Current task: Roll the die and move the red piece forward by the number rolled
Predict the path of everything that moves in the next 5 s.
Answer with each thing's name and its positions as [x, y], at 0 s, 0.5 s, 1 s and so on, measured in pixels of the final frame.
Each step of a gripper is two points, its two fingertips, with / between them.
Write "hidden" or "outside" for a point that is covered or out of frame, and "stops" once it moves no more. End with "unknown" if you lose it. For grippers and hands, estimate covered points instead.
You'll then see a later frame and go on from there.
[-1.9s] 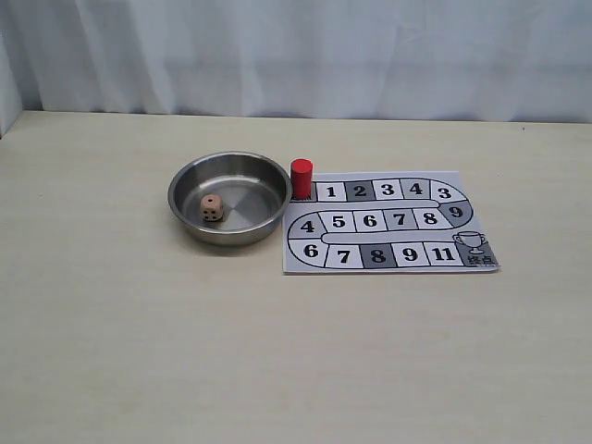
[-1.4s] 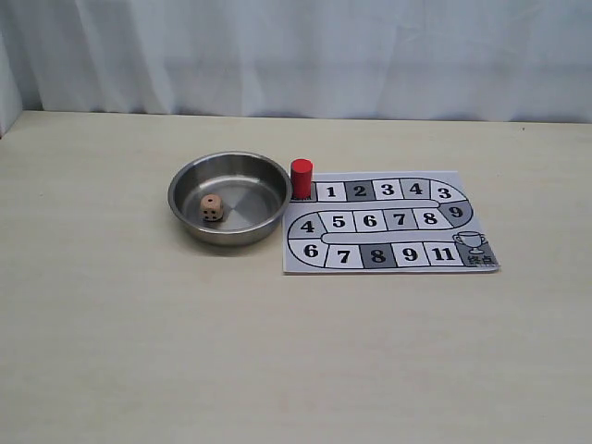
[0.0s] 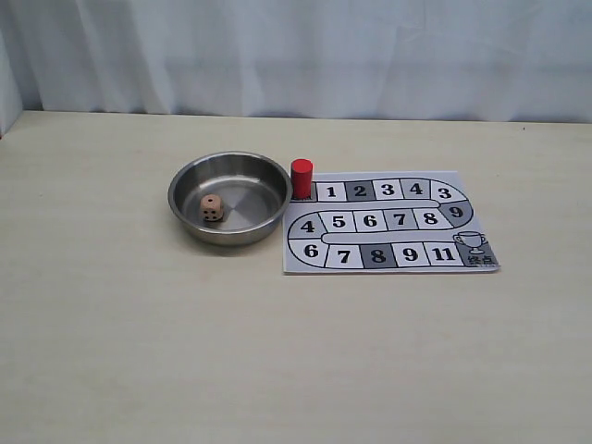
wooden die: [212, 207] [212, 207] [212, 207] [212, 207] [212, 207] [212, 207] [212, 207] [212, 207] [212, 207] hidden [258, 191]
robot's right gripper: outside [498, 121]/[538, 115] [302, 160]/[346, 144] [203, 177]/[245, 162] [199, 180]/[240, 168] [190, 177]/[233, 173] [193, 197]/[231, 187] [203, 205]/[240, 194] [209, 205]/[236, 197] [217, 197]/[241, 189] [240, 182]/[266, 173]

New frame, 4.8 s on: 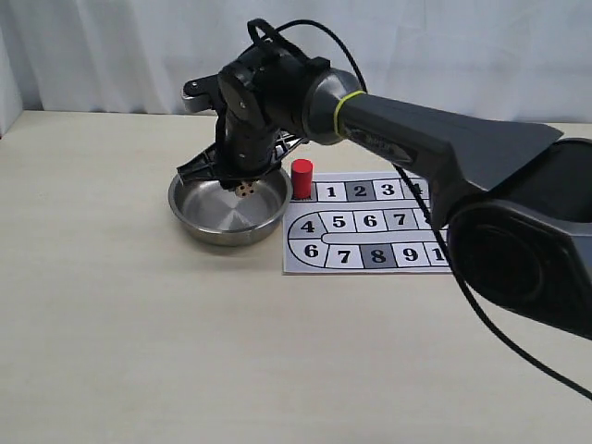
wooden die: [243, 185] [286, 199] [396, 218] [449, 231] [415, 235] [381, 239] [374, 240] [374, 240] hidden hidden hidden
robot's right gripper: [229, 183]/[254, 174] [261, 198]/[287, 187] [385, 214]/[412, 206] [447, 224]/[474, 216] [466, 216]/[494, 213] [398, 206]/[450, 206] [406, 210]/[447, 209] [377, 242]/[380, 241] [389, 256]/[392, 255] stops

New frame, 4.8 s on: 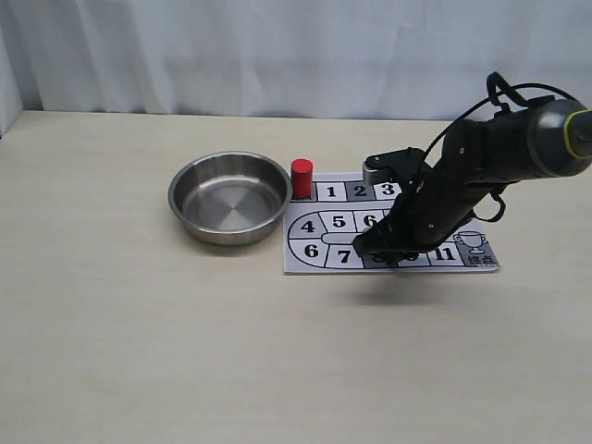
robot's right gripper: [389, 258]/[391, 257] [389, 258]/[391, 257] [378, 215]/[381, 214] [318, 160]/[350, 159] [296, 151]/[326, 147] [279, 164]/[317, 156] [280, 164]/[318, 155] [281, 168]/[318, 158] [288, 166]/[311, 160] stops

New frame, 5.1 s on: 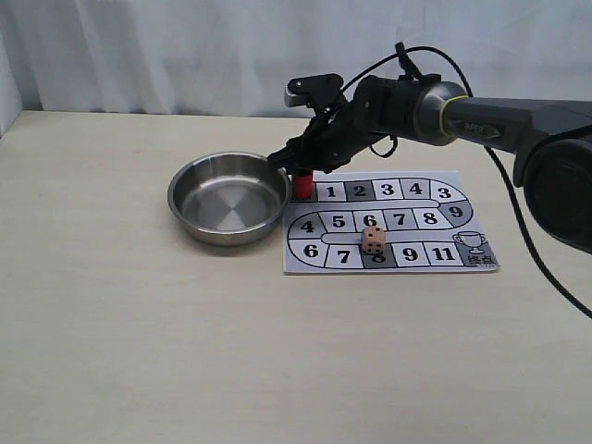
red cylindrical game piece: [302, 179] [302, 179] [306, 170] [324, 169] [335, 176] [345, 166] [352, 173] [356, 178] stops
robot's right gripper: [287, 169]/[313, 162] [290, 171]/[313, 165] [290, 157]/[313, 151] [319, 161]/[342, 154] [321, 174]/[344, 168] [340, 153]/[363, 148] [345, 173]/[368, 169] [337, 171]/[375, 164] [369, 157]/[376, 155] [440, 182]/[443, 182] [495, 204]/[498, 204]

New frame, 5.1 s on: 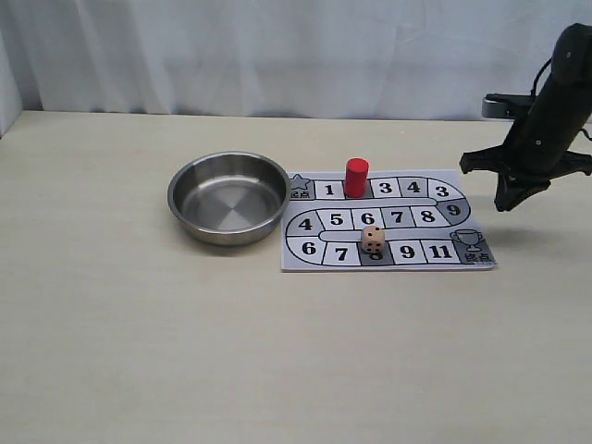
robot's right gripper: [499, 205]/[503, 205] [532, 170]/[536, 170] outside outside outside outside outside stops

